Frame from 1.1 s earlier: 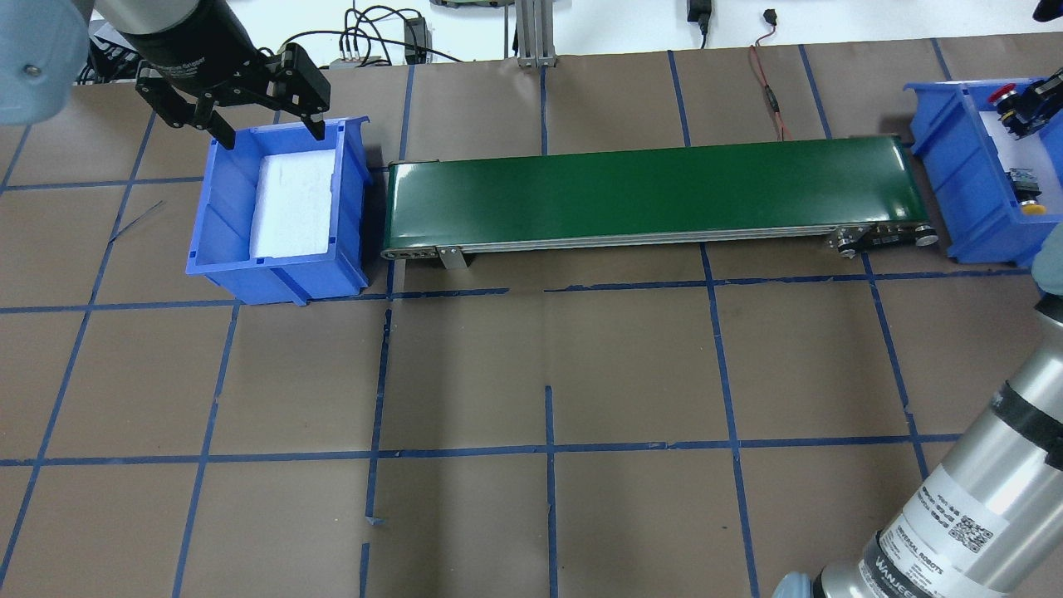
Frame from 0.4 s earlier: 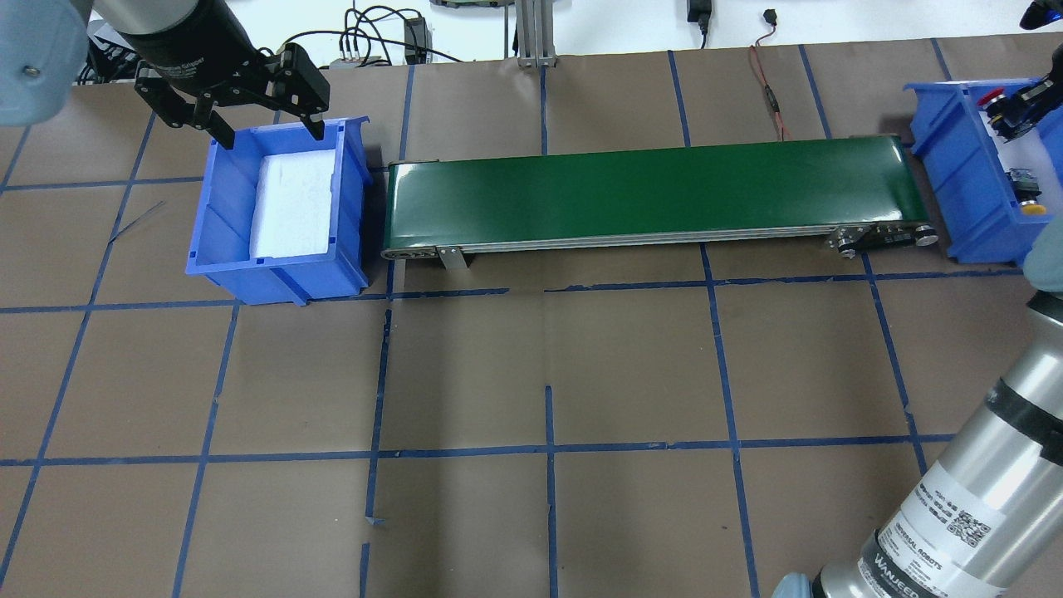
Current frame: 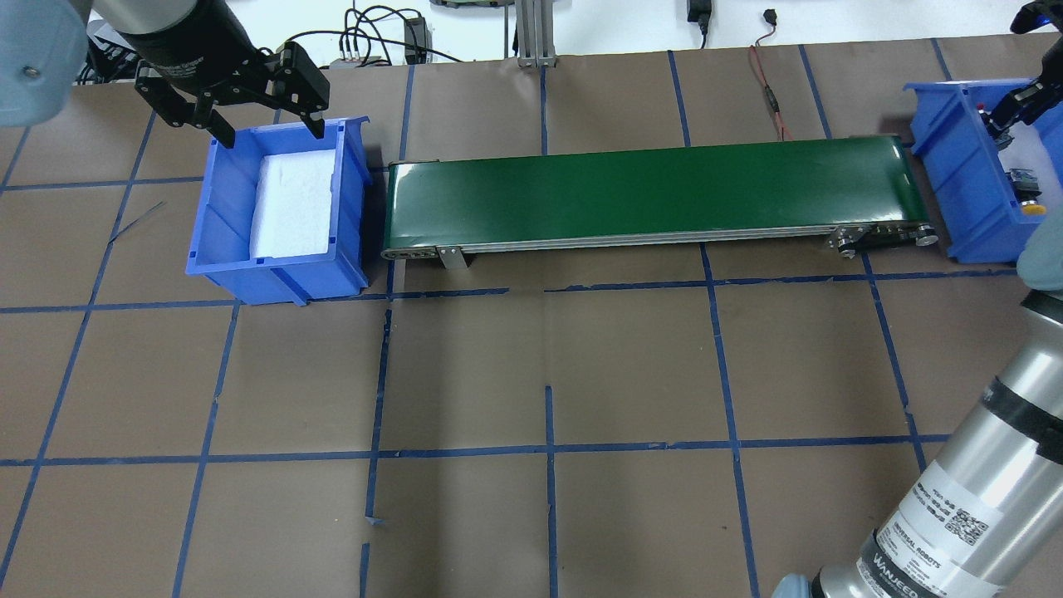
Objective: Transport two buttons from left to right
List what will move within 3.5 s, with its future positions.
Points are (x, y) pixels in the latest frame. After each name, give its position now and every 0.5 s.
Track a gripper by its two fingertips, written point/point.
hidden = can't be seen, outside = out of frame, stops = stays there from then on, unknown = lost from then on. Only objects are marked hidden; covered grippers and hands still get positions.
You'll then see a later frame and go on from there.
robot's left gripper: (237, 141)/(319, 132) (237, 141)/(318, 131) (232, 140)/(314, 130) (230, 139)/(312, 129) (221, 150)/(305, 141) stops
robot's right gripper: (998, 132)/(1027, 119) (1002, 126)/(1033, 113) (1013, 81)/(1044, 66) (895, 45)/(929, 29) (775, 72)/(829, 61) (760, 125)/(837, 114) (755, 151)/(843, 143) (755, 166)/(847, 158)

